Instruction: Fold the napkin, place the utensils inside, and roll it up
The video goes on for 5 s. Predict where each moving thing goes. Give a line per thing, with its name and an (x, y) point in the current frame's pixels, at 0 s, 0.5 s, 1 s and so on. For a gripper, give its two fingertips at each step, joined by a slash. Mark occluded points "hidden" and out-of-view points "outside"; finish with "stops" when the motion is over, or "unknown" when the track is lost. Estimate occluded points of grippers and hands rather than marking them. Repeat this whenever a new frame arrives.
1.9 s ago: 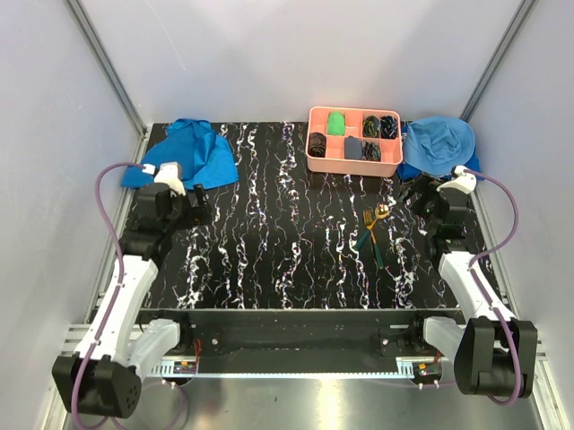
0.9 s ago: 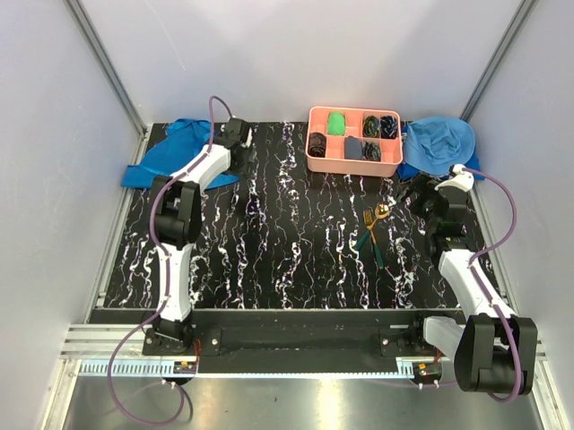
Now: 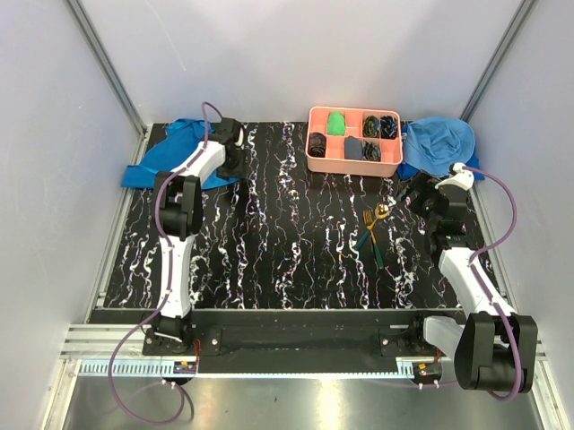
blue cloth napkin: (187, 159) (194, 166) (245, 202) (273, 223) (283, 232) (288, 236) (291, 235) stops
robot's left gripper: (230, 179)/(242, 179) (234, 179)/(234, 179) (278, 228)/(278, 228) (327, 257)/(345, 259) (301, 221)/(317, 224) (294, 225)/(310, 227) (301, 223)/(303, 223) (302, 223)/(302, 223) (300, 211)/(317, 217) (306, 216)/(318, 224) (311, 222)/(312, 222)
robot's right gripper: (401, 183)/(425, 197) (401, 183)/(425, 197) (392, 184)/(415, 196) (346, 224)/(366, 230) (346, 247)/(366, 255) (346, 254)/(366, 263) (344, 259)/(364, 267) (342, 261)/(362, 270) stops

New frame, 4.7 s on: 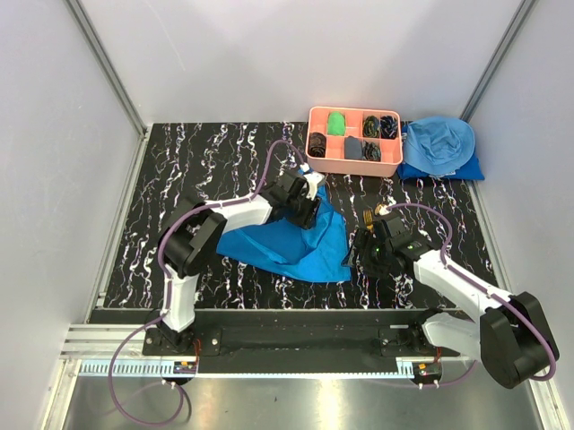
blue cloth napkin: (293, 235) (293, 234) (287, 233) (271, 234) (271, 240) (271, 246) (272, 249) (272, 252) (273, 254) (270, 224) (257, 179)
robot's left gripper: (307, 219)/(316, 224) (310, 222)/(310, 222) (257, 194)/(257, 194) (198, 222)/(198, 222) (199, 225)/(199, 225) (203, 213)/(203, 213) (204, 214)/(204, 214) (204, 215)/(204, 215) (204, 215)/(204, 215) (194, 200)/(194, 200) (129, 149)/(129, 149)
robot's right gripper: (342, 263)/(363, 272) (342, 264)/(363, 273) (340, 254)/(362, 261) (306, 191)/(328, 193) (288, 208)/(305, 209) (310, 249)/(312, 249) (313, 196)/(330, 196) (317, 193)/(332, 191) (315, 194)/(322, 192) (322, 175)/(322, 175) (360, 108)/(360, 108)

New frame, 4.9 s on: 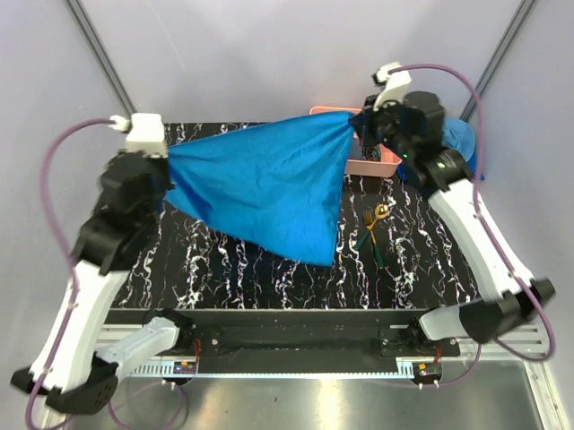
blue cloth napkin: (267, 184) (232, 169) (253, 196) (249, 199) (244, 201) stops
robot's left gripper: (154, 155)/(154, 155) (110, 154)/(110, 154) (122, 162)/(122, 162) (144, 164)/(144, 164) (128, 149)/(162, 149) (163, 174)/(195, 168) (166, 192)/(197, 185) stops
robot's right gripper: (352, 119)/(352, 119) (373, 97)/(373, 97) (362, 91)/(362, 91) (296, 120)/(296, 120) (273, 139)/(295, 130) (302, 150)/(326, 147) (338, 209)/(354, 213) (340, 210)/(352, 213) stops

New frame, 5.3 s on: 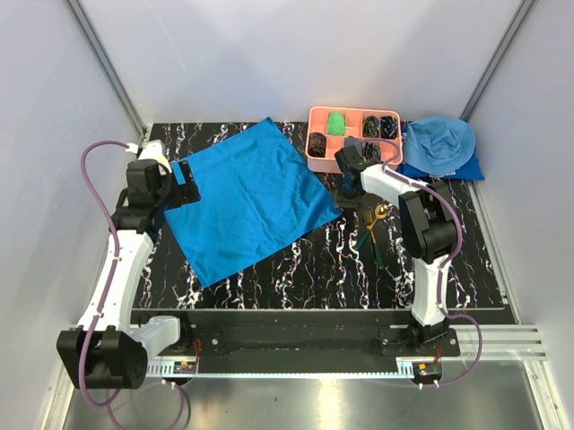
blue cloth napkin: (244, 201) (244, 201) (244, 201) (245, 201) (248, 205) (244, 207) (234, 207) stops
robot's left gripper: (164, 194)/(196, 187) (165, 194)/(196, 187) (165, 194)/(196, 187) (165, 194)/(196, 187) (165, 194)/(196, 186) (168, 193)/(199, 186) (185, 194)/(213, 188) (225, 205)/(242, 200) (236, 201)/(249, 199) (234, 201)/(243, 200) (238, 200)/(240, 200)
robot's right gripper: (338, 211)/(347, 212) (333, 214)/(343, 216) (334, 214)/(343, 216) (340, 215)/(340, 215) (349, 224)/(349, 224) (309, 202)/(309, 202) (238, 203)/(244, 202) (299, 187)/(311, 187) (332, 194)/(346, 195) (335, 202)/(349, 203) (336, 206)/(350, 208)

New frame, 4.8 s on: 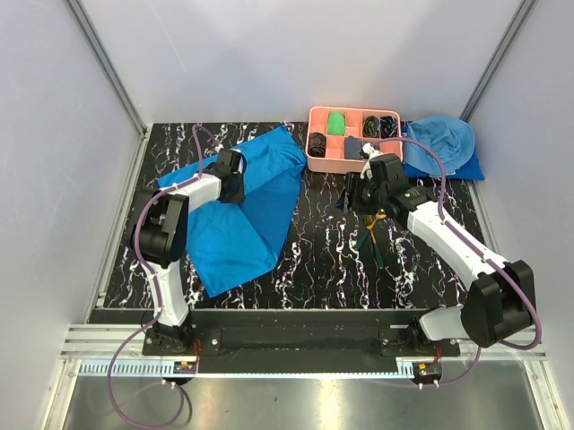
robot's left gripper: (236, 201)/(241, 200) (240, 200)/(240, 200) (237, 188)/(237, 188) (211, 178)/(211, 178) (233, 192)/(244, 190) (237, 196)/(245, 195) (239, 195)/(246, 193) (243, 194)/(248, 193) (246, 193)/(246, 193) (243, 192)/(243, 192) (234, 188)/(234, 188)
robot's right gripper: (336, 205)/(350, 207) (336, 208)/(351, 210) (337, 209)/(352, 211) (338, 210)/(354, 211) (338, 213)/(356, 214) (339, 216)/(357, 218) stops

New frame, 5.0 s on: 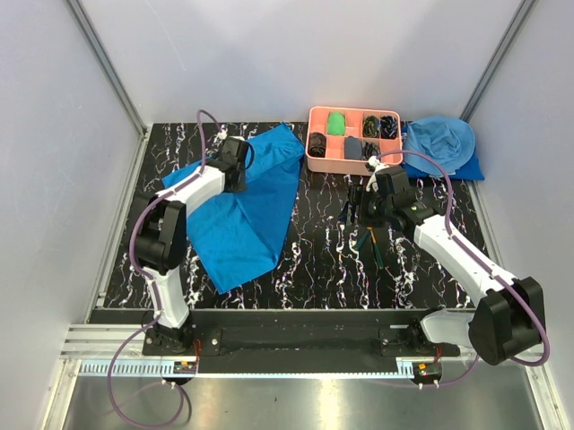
blue cloth napkin: (238, 204) (230, 204) (226, 202) (223, 201) (221, 199) stops
robot's left gripper: (234, 188)/(234, 188) (203, 176)/(203, 176) (187, 168)/(187, 168) (179, 172)/(179, 172) (174, 168)/(174, 168) (170, 169)/(170, 169) (167, 168)/(167, 168) (165, 170)/(165, 170) (164, 170)/(164, 170) (162, 170)/(162, 170) (156, 174)/(165, 168)

